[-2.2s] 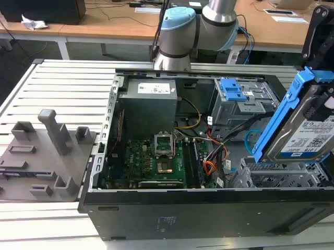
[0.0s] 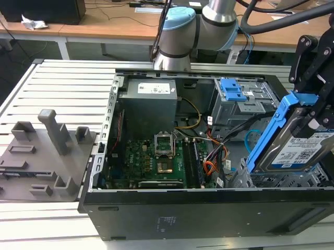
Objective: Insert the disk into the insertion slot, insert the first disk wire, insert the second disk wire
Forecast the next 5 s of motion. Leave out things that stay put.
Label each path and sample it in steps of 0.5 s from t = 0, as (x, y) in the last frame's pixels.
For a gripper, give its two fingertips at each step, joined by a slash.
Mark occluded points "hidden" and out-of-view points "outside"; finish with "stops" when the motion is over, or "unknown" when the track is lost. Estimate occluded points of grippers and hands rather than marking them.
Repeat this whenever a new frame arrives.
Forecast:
hard disk in blue caddy: (296, 135) (296, 133) (296, 130) (295, 131) (293, 134) (291, 138) (290, 142) (288, 144) (286, 146) (285, 148) (284, 149)
gripper: (288, 119)/(296, 133) (288, 116)/(296, 130) (287, 113)/(295, 126) (285, 116)/(293, 129) (282, 120)/(290, 133) (280, 124)/(287, 137) (277, 128)/(284, 141) (276, 130)/(283, 143) (274, 132)/(281, 145) (272, 135)/(279, 148) (271, 136)/(278, 149)

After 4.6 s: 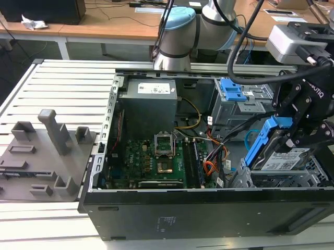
hard disk in blue caddy: (284, 149) (284, 149) (278, 159) (268, 176) stops
gripper: (272, 136)/(278, 149) (271, 136)/(278, 149) (271, 135)/(279, 151) (274, 141)/(275, 144) (274, 143)/(274, 143) (274, 143)/(274, 143) (277, 142)/(277, 143) (283, 141)/(283, 141) (282, 142)/(282, 143) (281, 144)/(281, 145) (277, 149)/(277, 149)

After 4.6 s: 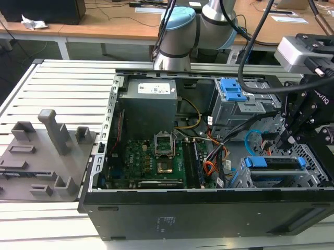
gripper: (280, 146)/(280, 146) (277, 150)/(277, 150) (277, 152)/(277, 152) (277, 152)/(277, 152) (277, 152)/(277, 152) (281, 151)/(281, 151) (286, 145)/(286, 145) (286, 144)/(286, 144) (283, 138)/(289, 150) (278, 129)/(284, 141) (272, 122)/(278, 133)

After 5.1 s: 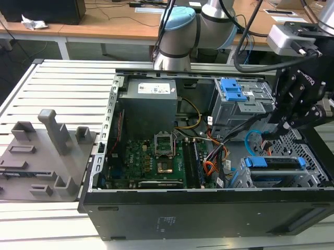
multicoloured power wire with black connector: (267, 144) (267, 144) (267, 144) (267, 144) (267, 144) (267, 144) (267, 144) (270, 147) (274, 149) stops
gripper: (271, 123)/(276, 133) (268, 125)/(273, 135) (267, 128)/(272, 138) (268, 129)/(273, 139) (270, 133)/(271, 135) (270, 133)/(271, 135) (274, 133)/(275, 135) (277, 139)/(279, 141) (284, 151)/(285, 154) stops

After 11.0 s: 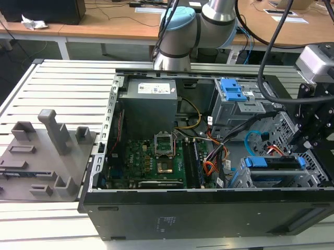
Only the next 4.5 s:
gripper: (292, 144)/(296, 150) (293, 146)/(294, 148) (292, 147)/(292, 148) (284, 150)/(284, 150) (279, 150)/(279, 150) (279, 150)/(279, 150) (279, 150)/(279, 150) (278, 148)/(279, 152) (276, 145)/(280, 154) (275, 136)/(279, 145)

